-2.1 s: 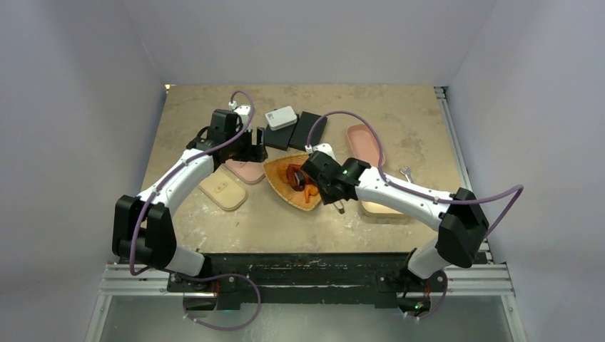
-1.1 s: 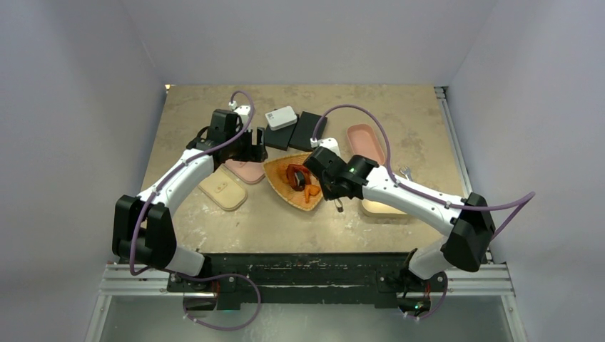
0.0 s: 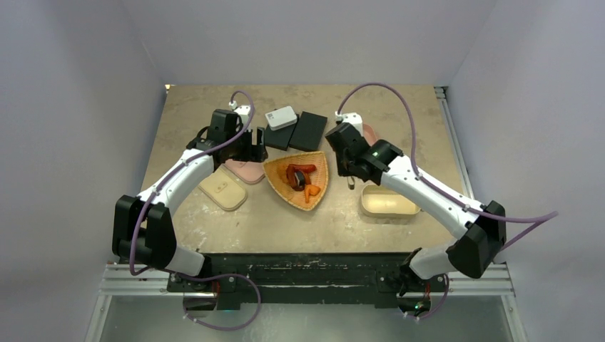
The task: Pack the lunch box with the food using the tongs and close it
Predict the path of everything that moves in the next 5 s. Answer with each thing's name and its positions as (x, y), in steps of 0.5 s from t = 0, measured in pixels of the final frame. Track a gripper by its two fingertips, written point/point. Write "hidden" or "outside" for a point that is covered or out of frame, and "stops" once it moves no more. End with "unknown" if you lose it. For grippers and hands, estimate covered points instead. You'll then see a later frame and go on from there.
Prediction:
black metal tongs: (347, 162) (360, 138) (363, 140) (357, 141) (330, 168) (311, 187) (306, 191) (307, 194) (309, 191) (309, 188) (315, 182)
brown meat piece: (291, 175) (291, 175) (291, 175) (291, 175) (291, 175) (291, 175) (291, 175) (292, 174) (295, 166) (295, 160) (296, 160)
robot's right gripper: (347, 165)/(347, 165) (359, 139)/(359, 139) (366, 138)/(366, 138) (361, 142)/(361, 142) (331, 172)/(332, 172) (312, 190)/(317, 189) (308, 195)/(313, 194) (308, 199)/(311, 198) (312, 194)/(315, 193) (311, 193)/(314, 192) (318, 188)/(321, 187)

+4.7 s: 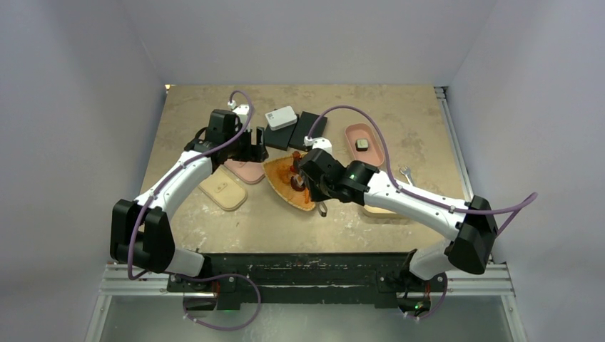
black metal tongs: (310, 186) (320, 178) (316, 176) (309, 180) (313, 191) (345, 199) (355, 200) (355, 199) (353, 198) (345, 189) (335, 176)
robot's left gripper: (247, 152)/(268, 155) (247, 152)/(268, 155) (247, 152)/(268, 155) (247, 152)/(268, 155) (247, 152)/(268, 155) (247, 152)/(268, 155) (247, 152)/(268, 155) (247, 152)/(268, 154) (247, 152)/(268, 154) (253, 147)/(273, 150) (287, 155)/(300, 154)
robot's right gripper: (312, 191)/(315, 190) (327, 179)/(330, 178) (316, 180)/(320, 179) (308, 186)/(315, 184) (309, 183)/(317, 181) (309, 185)/(319, 183) (334, 190)/(347, 190) (343, 184)/(359, 185) (347, 185)/(359, 186) (346, 177)/(348, 177) (331, 159)/(333, 158)

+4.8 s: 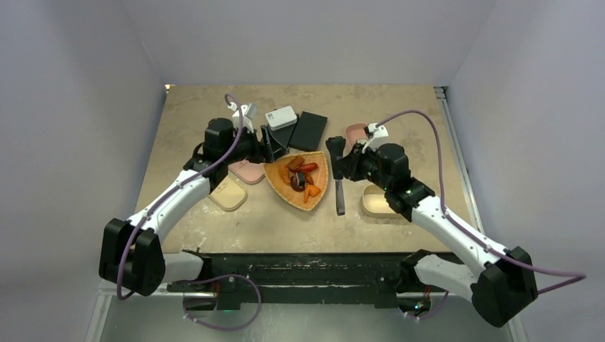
black metal tongs: (337, 176) (329, 176) (322, 179) (315, 184) (310, 183) (304, 178) (299, 177) (298, 178) (302, 174) (311, 170) (318, 182)
robot's left gripper: (273, 149)/(288, 150) (310, 154)/(319, 154) (318, 156)/(319, 156) (316, 160)/(317, 160) (304, 160)/(304, 159) (296, 151)/(296, 151) (296, 148)/(296, 148) (295, 150)/(295, 150) (288, 143)/(297, 147) (260, 146)/(277, 151) (231, 143)/(254, 144)
robot's right gripper: (336, 162)/(339, 162) (323, 162)/(325, 160) (315, 169)/(318, 166) (310, 179)/(310, 177) (313, 185)/(313, 185) (311, 187)/(315, 168) (306, 197)/(306, 180) (296, 193)/(295, 186) (299, 185)/(301, 182) (311, 185)/(314, 183) (316, 197)/(320, 195)

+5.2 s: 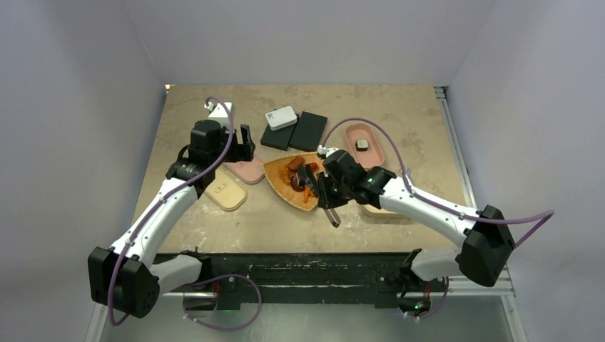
black metal tongs: (320, 196) (317, 198) (315, 201) (313, 200) (313, 198) (314, 197) (317, 191) (331, 181) (358, 173) (375, 169) (373, 172)
dark seaweed-wrapped sushi piece: (298, 180) (298, 180) (298, 180) (298, 180) (298, 178) (298, 175) (302, 168) (308, 160) hidden hidden hidden
robot's right gripper: (320, 204)/(325, 202) (319, 210)/(324, 208) (316, 209)/(324, 206) (315, 208)/(320, 206) (318, 205)/(318, 205) (319, 201)/(319, 201) (320, 198)/(320, 198) (336, 181)/(336, 181) (375, 165)/(375, 165) (374, 171)/(374, 171) (374, 178)/(374, 178)

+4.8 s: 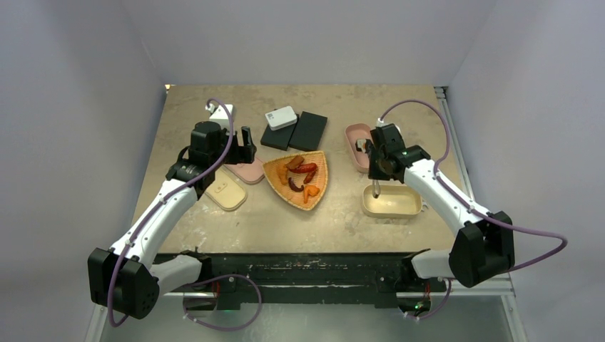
black metal tongs: (373, 171) (373, 173) (375, 170) (371, 163) (328, 175) (309, 189) (305, 191) (300, 186) (298, 182) (299, 177) (309, 176)
orange fried food piece: (283, 175) (283, 175) (283, 175) (283, 175) (283, 175) (283, 175) (283, 175) (283, 174) (283, 169) (284, 161) (293, 156)
robot's right gripper: (374, 175)/(374, 175) (372, 178)/(377, 178) (374, 175)/(380, 175) (374, 164)/(378, 164) (325, 181)/(330, 179) (309, 196)/(315, 194) (306, 199)/(311, 197) (301, 191)/(307, 189) (301, 187)/(304, 186) (302, 182)/(306, 181) (311, 181)/(315, 180)

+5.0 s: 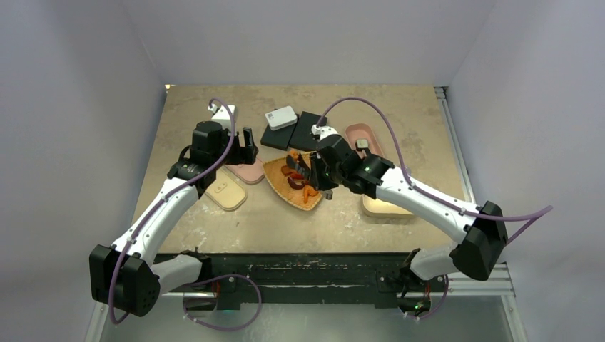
black metal tongs: (310, 176) (347, 156) (364, 145) (364, 144) (363, 146) (364, 149) (365, 150) (365, 150) (365, 147) (368, 142) (374, 152)
orange fried food piece: (294, 156) (338, 136) (359, 127) (359, 128) (357, 130) (358, 132) (358, 135) stops
robot's right gripper: (312, 181)/(315, 180) (348, 161)/(352, 161) (368, 149)/(371, 149) (364, 148)/(368, 148) (364, 152)/(367, 152) (369, 155)/(372, 156) (368, 156)/(372, 156) (366, 155)/(372, 155) (365, 153)/(373, 153) (369, 144)/(376, 144) (376, 155)/(383, 155)

